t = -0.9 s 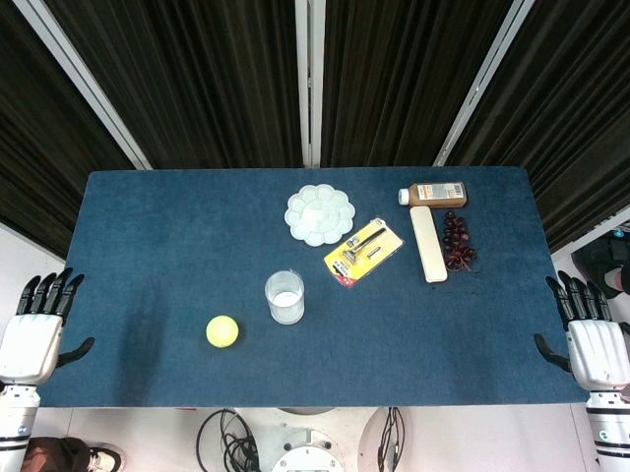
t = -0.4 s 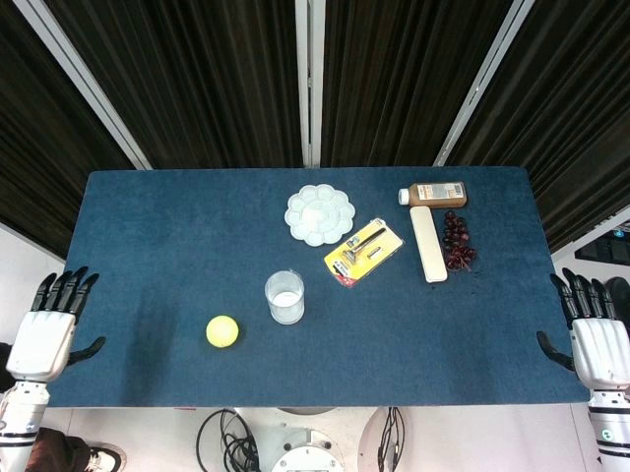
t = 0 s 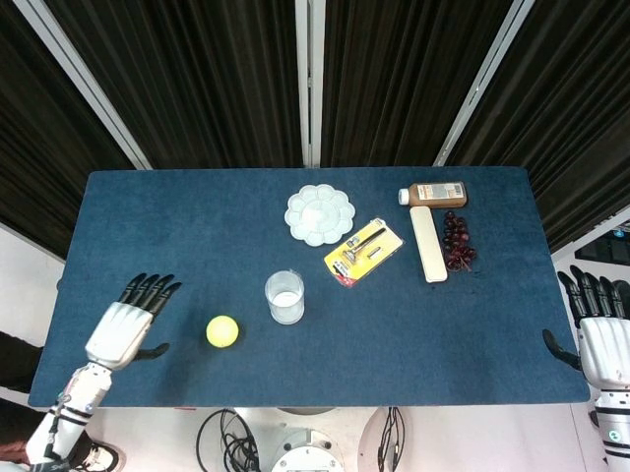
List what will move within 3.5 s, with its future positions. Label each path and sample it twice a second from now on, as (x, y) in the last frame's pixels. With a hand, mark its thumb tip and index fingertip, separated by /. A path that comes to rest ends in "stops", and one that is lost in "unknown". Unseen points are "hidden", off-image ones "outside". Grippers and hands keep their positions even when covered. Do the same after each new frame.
yellow tennis ball: (222, 331) (222, 331) (222, 331) (220, 327) (212, 288) (252, 279) (273, 282) (284, 299)
left robot hand: (167, 345)/(181, 283) (206, 356)/(232, 294) (211, 354)/(236, 311) (213, 347)/(232, 308) (213, 308)/(222, 269) (253, 300)/(263, 260) (272, 301)/(284, 263) (277, 307)/(297, 249)
right robot hand: (545, 330)/(559, 272) (553, 330)/(570, 272) (559, 327)/(578, 269) stops

